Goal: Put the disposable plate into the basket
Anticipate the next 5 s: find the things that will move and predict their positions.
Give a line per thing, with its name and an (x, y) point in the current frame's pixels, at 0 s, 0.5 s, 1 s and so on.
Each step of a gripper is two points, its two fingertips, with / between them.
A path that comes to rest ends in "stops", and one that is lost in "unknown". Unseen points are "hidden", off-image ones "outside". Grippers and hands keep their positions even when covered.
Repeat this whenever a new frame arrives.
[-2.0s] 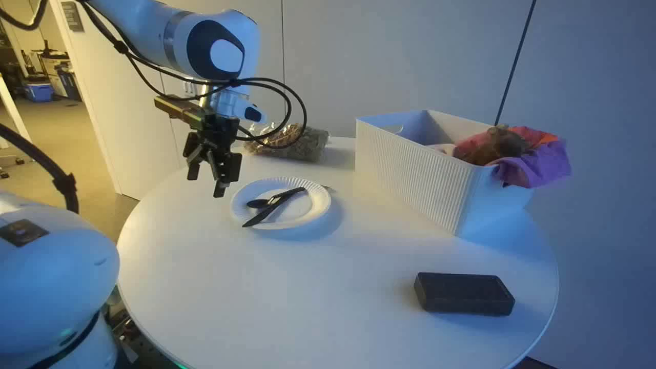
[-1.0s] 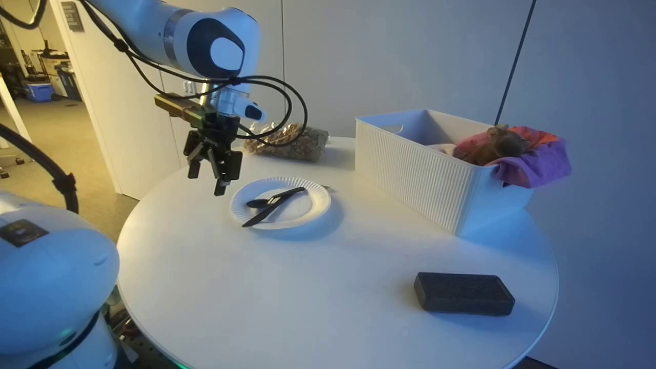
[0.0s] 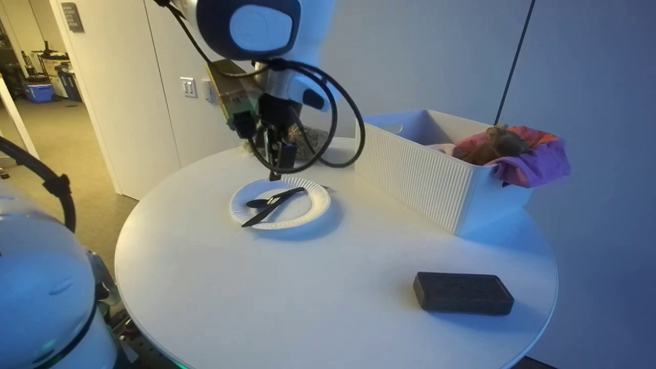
white paper plate: (281, 203) (281, 203) (281, 202) (278, 196) (275, 186) (275, 184) (278, 184) (276, 184) (276, 183) (271, 178) (269, 173)
black plastic knife: (272, 208) (272, 208) (271, 207) (268, 200) (263, 187) (261, 184) (262, 186) (261, 185) (261, 184) (258, 179) (256, 176)
black plastic spoon: (272, 199) (272, 199) (271, 198) (270, 197) hidden hidden (269, 180) (268, 179) (268, 179) (263, 174) (261, 171)
gripper: (275, 180)/(261, 150) (300, 219)/(292, 186) (291, 236)/(286, 203) (276, 220)/(275, 193) (263, 199)/(263, 192) (264, 197)/(264, 194) (272, 206)/(272, 185) (295, 213)/(294, 180) (294, 205)/(293, 173) (288, 199)/(287, 182) (285, 188)/(285, 187)

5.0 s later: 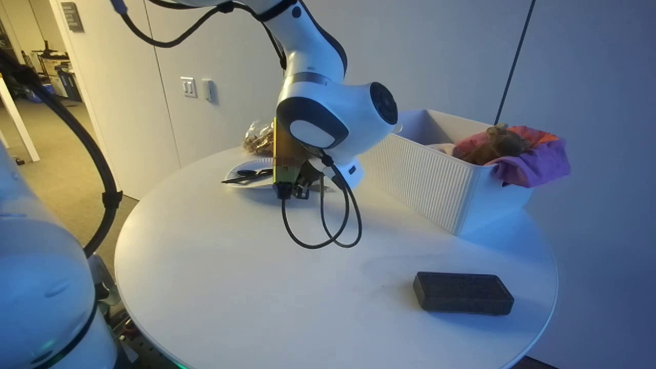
white paper plate: (269, 173) (262, 169) (260, 164) (239, 140) (226, 111) (237, 70) (254, 37) (306, 50) (359, 63) (401, 77) (424, 91)
black plastic knife: (256, 176) (251, 172) (251, 165) (228, 141) (213, 112) (220, 70) (226, 34) hidden hidden hidden (400, 87)
black plastic spoon: (261, 171) (256, 169) (254, 163) (233, 137) (220, 107) (229, 66) (238, 31) hidden hidden hidden (406, 86)
gripper: (285, 188)/(285, 187) (280, 180)/(280, 178) (281, 167)/(281, 166) (262, 146)/(262, 144) (256, 129)/(256, 127) (250, 77)/(250, 75) (280, 44)/(279, 42) (326, 57)/(326, 55) (359, 71)/(360, 69) (386, 84)/(387, 82) (395, 93)/(395, 91)

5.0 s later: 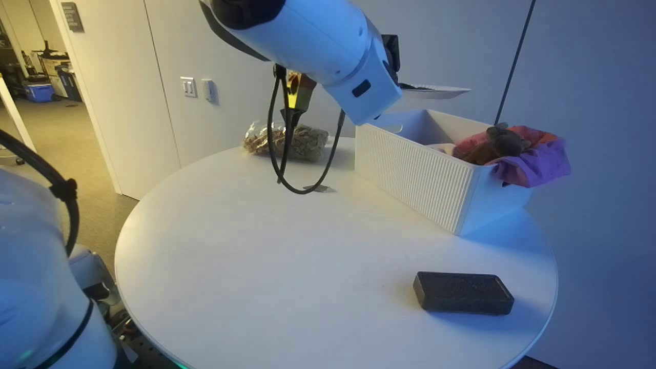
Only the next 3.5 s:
white paper plate: (424, 91) (449, 81) (461, 92) (456, 119) (454, 105) (428, 113) (425, 120) (424, 127)
gripper: (395, 93)/(395, 91) (413, 81)/(414, 79) (429, 91)/(429, 89) (431, 117)/(431, 116) (430, 96)/(431, 94) (407, 111)/(407, 109) (406, 117)/(406, 116) (408, 122)/(408, 121)

